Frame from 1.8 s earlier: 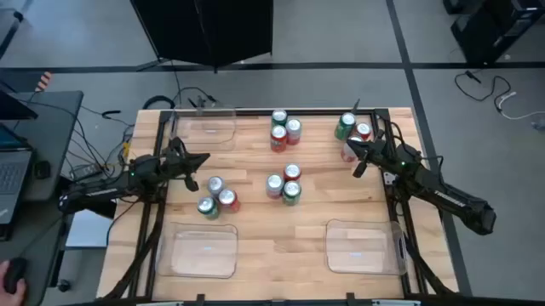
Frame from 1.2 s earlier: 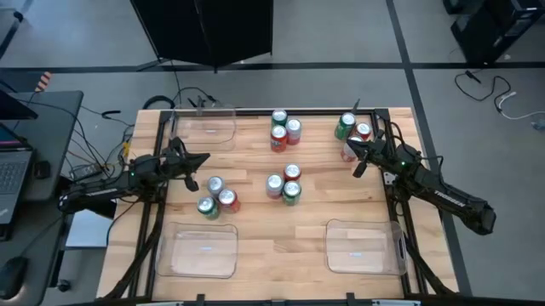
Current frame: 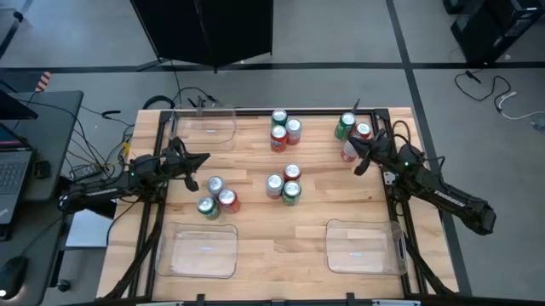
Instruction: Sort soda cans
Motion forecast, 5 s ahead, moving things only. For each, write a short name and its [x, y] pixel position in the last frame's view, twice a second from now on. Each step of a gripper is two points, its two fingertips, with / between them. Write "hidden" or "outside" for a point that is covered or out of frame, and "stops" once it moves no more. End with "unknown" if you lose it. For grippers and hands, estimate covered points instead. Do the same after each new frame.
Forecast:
pink soda can: [350, 150] [350, 150] [350, 150] [350, 150] hidden [350, 150] [349, 150] [342, 156] [332, 164] [326, 175] [333, 194]
robot's right gripper: [348, 137]/[348, 137] [348, 138]/[350, 136] [347, 144]/[356, 136] [347, 145]/[359, 138] [349, 149]/[362, 142] [348, 148]/[362, 140] [342, 152]/[355, 144] [332, 168]/[343, 159] [326, 171]/[335, 161] [320, 180]/[329, 167] [320, 182]/[328, 171]

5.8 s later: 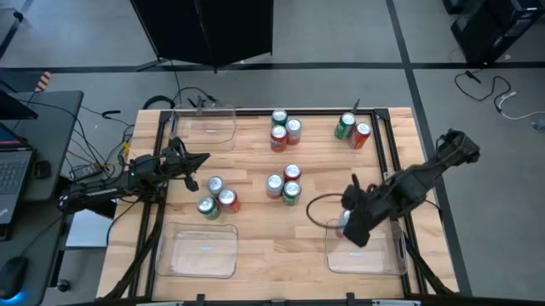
pink soda can: [345, 224] [325, 235] hidden hidden hidden hidden [336, 219] stops
clear plastic tray: [365, 247] [339, 249] [326, 247] [325, 244] stops
robot's right gripper: [348, 231]/[356, 217] [317, 250]/[322, 235] [329, 232]/[340, 221] [332, 226]/[344, 216] [331, 230]/[347, 215] [329, 224]/[345, 206] [300, 182]/[307, 163] [295, 140]/[297, 133] [291, 131]/[299, 118] stops

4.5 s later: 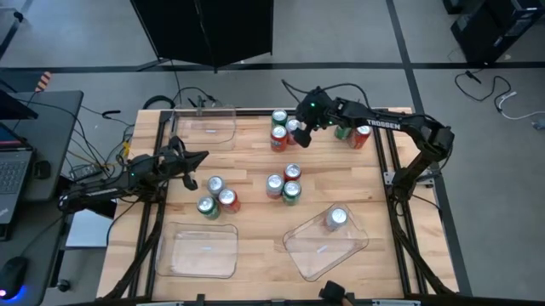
pink soda can: [293, 132] [293, 132] [302, 152] [312, 174] [321, 197] [335, 212] [348, 228] [345, 231] hidden hidden hidden
robot's left gripper: [209, 153]/[209, 153] [209, 153]/[209, 154] [209, 154]/[209, 154] [209, 154]/[209, 154] [207, 152]/[207, 152] [207, 152]/[207, 152] [206, 152]/[207, 152] [207, 152]/[207, 152] [207, 152]/[207, 152] [207, 154]/[207, 155] [218, 164]/[218, 164]
robot's right gripper: [291, 133]/[298, 118] [290, 133]/[297, 118] [288, 134]/[294, 123] [295, 133]/[303, 120] [319, 201]/[323, 185] [353, 233]/[356, 215] [347, 236]/[353, 219] [341, 236]/[351, 222] [347, 236]/[361, 220] [353, 228]/[368, 212] [332, 210]/[335, 203]

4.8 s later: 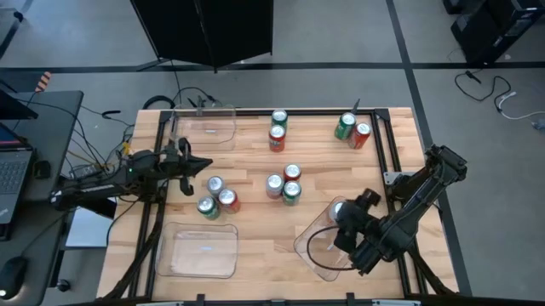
pink soda can: [338, 213] [338, 213] [338, 213] [338, 212] [342, 205] stops
clear plastic tray: [335, 239] [335, 239] [335, 239] [335, 238] [329, 227] [327, 219] stops
robot's left gripper: [213, 162]/[214, 162] [235, 168]/[235, 168] [253, 185]/[253, 186] [249, 202]/[249, 202] [243, 202]/[243, 202] [250, 185]/[250, 186] [260, 192]/[260, 197] [268, 178]/[271, 195] [273, 171]/[277, 191] stops
robot's right gripper: [336, 218]/[345, 202] [327, 206]/[327, 206] [327, 231]/[327, 231] [337, 287]/[337, 287] [318, 269]/[318, 269] [314, 232]/[314, 232] [325, 219]/[325, 219] stops

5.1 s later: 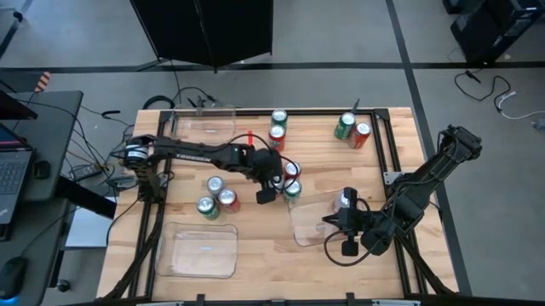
pink soda can: [344, 202] [344, 202] [344, 202] [341, 203] [334, 205] [328, 207] [328, 206] stops
pink soda can: hidden hidden [351, 224] [348, 224] [341, 226] [336, 228] [336, 227] [333, 225] stops
pink soda can: [276, 184] [276, 184] [267, 173] [271, 180] [286, 194] [300, 206] [308, 207] stops
clear plastic tray: [328, 217] [328, 217] [328, 217] [324, 218] [317, 221] [311, 223] [310, 222] [309, 217] stops
robot's left gripper: [273, 172]/[276, 192] [272, 173]/[273, 187] [262, 161]/[265, 176] [266, 165]/[267, 182] [284, 183]/[283, 199] [300, 194]/[297, 210] [308, 193]/[306, 209] [309, 193]/[308, 208] [310, 190]/[309, 209] [315, 185]/[313, 205] [281, 176]/[280, 183]
robot's right gripper: [323, 221]/[323, 220] [325, 220]/[325, 220] [360, 205]/[360, 205] [367, 204]/[367, 204] [348, 208]/[348, 208] stops

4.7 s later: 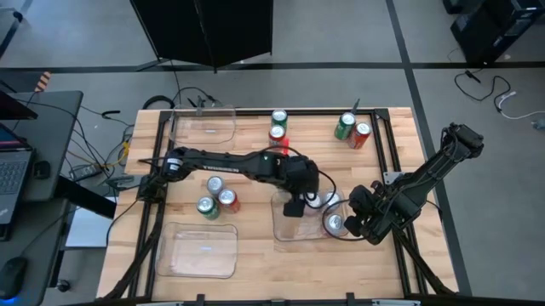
silver-pink soda can: [216, 188] [216, 188] [216, 188] [216, 188] [216, 188] [217, 188] [219, 186] [219, 186] [217, 179] [228, 174] [253, 184]
robot's left gripper: [307, 180]/[305, 199] [269, 176]/[269, 177] [220, 170]/[220, 170] [206, 182]/[208, 187] [208, 175]/[215, 191] [207, 176]/[213, 192] [216, 173]/[221, 189] [212, 177]/[218, 192] [213, 170]/[216, 183] [222, 156]/[226, 170] [248, 172]/[248, 187]

